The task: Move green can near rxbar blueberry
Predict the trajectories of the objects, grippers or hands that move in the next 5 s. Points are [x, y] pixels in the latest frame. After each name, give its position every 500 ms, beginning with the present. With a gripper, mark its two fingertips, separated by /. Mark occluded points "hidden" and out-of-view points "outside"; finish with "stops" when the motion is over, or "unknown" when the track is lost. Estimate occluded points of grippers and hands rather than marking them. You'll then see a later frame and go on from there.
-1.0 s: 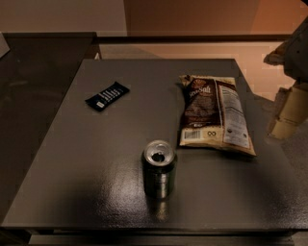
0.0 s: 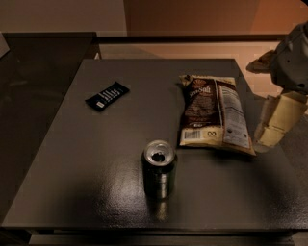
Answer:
green can: [159, 170] [159, 170] [159, 170] [159, 170] [159, 170] [159, 170] [159, 170] [159, 168] [159, 161] [154, 136] [150, 111]
robot gripper: [246, 69]/[258, 149] [221, 82]/[240, 164] [195, 98]/[220, 182] [178, 108]/[207, 193] [163, 115]/[196, 202] [151, 119]/[186, 209] [142, 132]/[167, 204] [142, 144]/[154, 184] [142, 138]/[153, 176] [140, 113]/[146, 147] [138, 88]/[139, 118]

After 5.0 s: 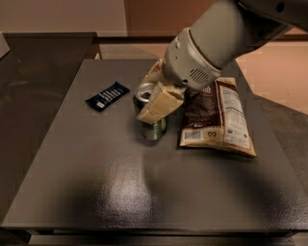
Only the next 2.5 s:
green can: [150, 111] [142, 95] [130, 86] [126, 85] [122, 85] [119, 85]
robot gripper: [138, 88]/[139, 118] [132, 74]/[130, 98] [121, 67]/[117, 87] [117, 66]/[113, 86] [113, 65]/[109, 84] [110, 65]/[106, 84]

